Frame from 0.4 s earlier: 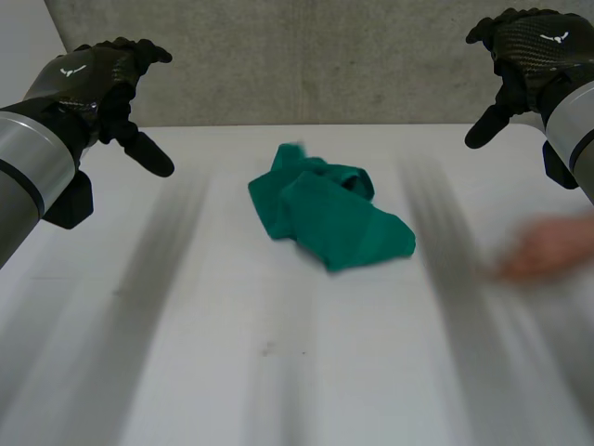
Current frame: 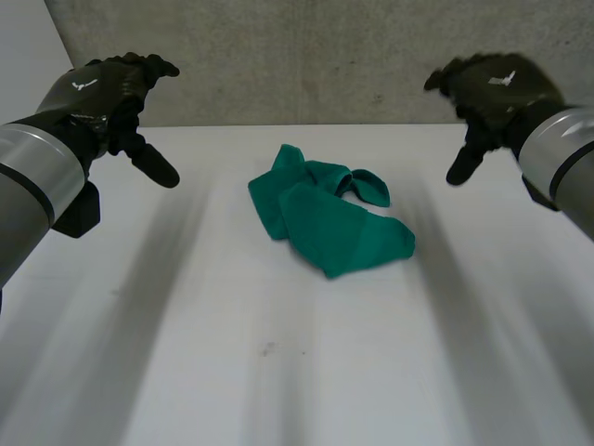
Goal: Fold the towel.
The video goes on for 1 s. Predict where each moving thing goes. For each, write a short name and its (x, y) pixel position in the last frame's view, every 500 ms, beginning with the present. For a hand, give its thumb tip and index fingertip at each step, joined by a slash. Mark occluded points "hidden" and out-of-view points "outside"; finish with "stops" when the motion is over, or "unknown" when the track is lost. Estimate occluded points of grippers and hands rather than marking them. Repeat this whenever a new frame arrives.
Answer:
left robot hand: (174, 182)/(176, 72) (232, 230)/(262, 147) (189, 230)/(208, 145)
right robot hand: (452, 180)/(427, 87) (368, 248)/(353, 185) (343, 204)/(332, 174)

